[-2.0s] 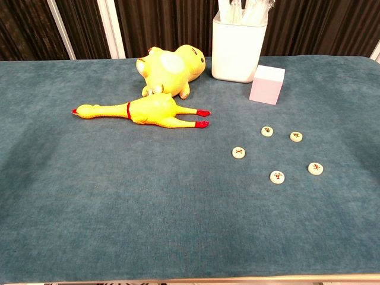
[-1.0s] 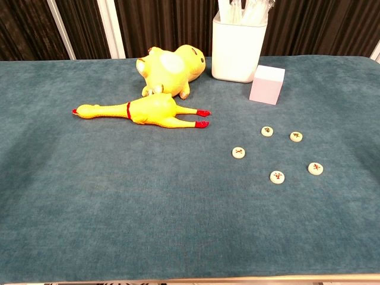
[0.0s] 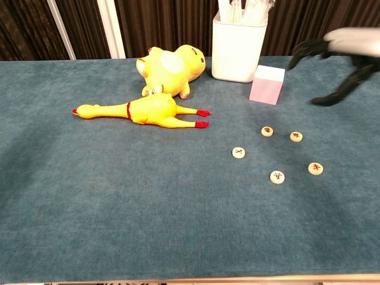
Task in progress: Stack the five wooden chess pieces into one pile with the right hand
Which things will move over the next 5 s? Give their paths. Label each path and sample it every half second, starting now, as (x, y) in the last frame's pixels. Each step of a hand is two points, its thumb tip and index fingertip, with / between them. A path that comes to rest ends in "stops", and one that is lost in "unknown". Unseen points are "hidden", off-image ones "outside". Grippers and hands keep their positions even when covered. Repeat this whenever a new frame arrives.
wooden chess piece with black character: (267, 131) (267, 131) (267, 131) (267, 131) (267, 131) (267, 132) (267, 133) (267, 132) (271, 124) (293, 128) (294, 131)
right robot hand: (312, 102)/(290, 68) (273, 121)/(260, 99) (268, 131)/(260, 116) (271, 136)/(264, 123) (272, 137)/(267, 125) (270, 136)/(266, 127) (268, 137)/(266, 128) (268, 137)/(265, 127) (272, 129)/(270, 119) (294, 132)/(290, 123) (296, 136)/(293, 126)

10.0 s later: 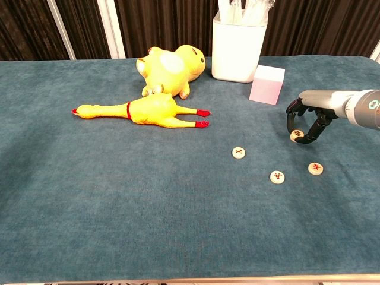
right robot hand: (296, 140)/(291, 132) (295, 137)/(287, 127) (295, 138)/(287, 128) (293, 134)/(285, 124) (292, 136)/(277, 120) (280, 145)/(261, 124) (255, 150)/(239, 129) (242, 156)/(230, 139) (240, 158)/(232, 146) (241, 159)/(235, 149) (241, 159)/(236, 149)

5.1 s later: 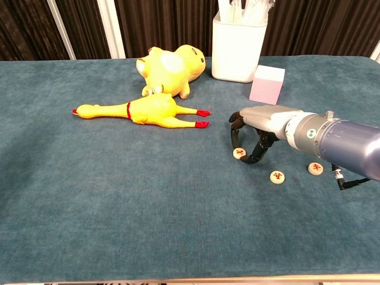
wooden chess piece with red character: (239, 153) (239, 153) (252, 136) (285, 122) (296, 125) (297, 125) (298, 127) stops
right robot hand: (241, 159)/(236, 148) (240, 159)/(236, 148) (254, 141)/(249, 132) (287, 126)/(282, 116) (298, 129)/(293, 120) (299, 128)/(294, 120) (300, 131)/(295, 122) (300, 132)/(295, 124) (302, 128)/(294, 118) (310, 130)/(294, 113) (329, 150)/(308, 129)

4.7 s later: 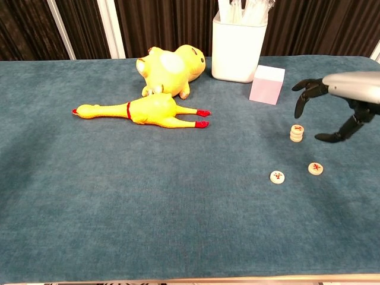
wooden chess piece with red character: (315, 169) (315, 169) (315, 169) (315, 169) (315, 169) (315, 169) (315, 169) (315, 169) (317, 170) (321, 166) (321, 142)
right robot hand: (316, 137)/(297, 117) (337, 158)/(316, 136) (340, 171)/(319, 149) (330, 173)/(311, 153) (323, 174)/(308, 157) (319, 174)/(309, 161) (318, 173)/(311, 162) (318, 174)/(311, 164) (319, 175)/(313, 164) (323, 170)/(316, 159) (324, 146)/(316, 135)

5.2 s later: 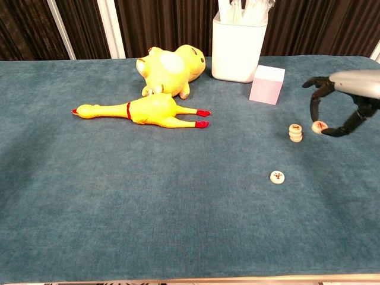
wooden chess piece with red character: (319, 127) (306, 113) (301, 120) (299, 123) (298, 124) (298, 125) (297, 126) (297, 126) (297, 126) hidden hidden
right robot hand: (322, 131)/(315, 121) (308, 116)/(303, 107) (303, 122)/(298, 114) (300, 124)/(295, 117) (299, 125)/(294, 118) (299, 126)/(294, 120) (299, 125)/(291, 117) (303, 124)/(292, 113) (305, 143)/(286, 124) (292, 174)/(270, 151) (284, 183)/(262, 160)

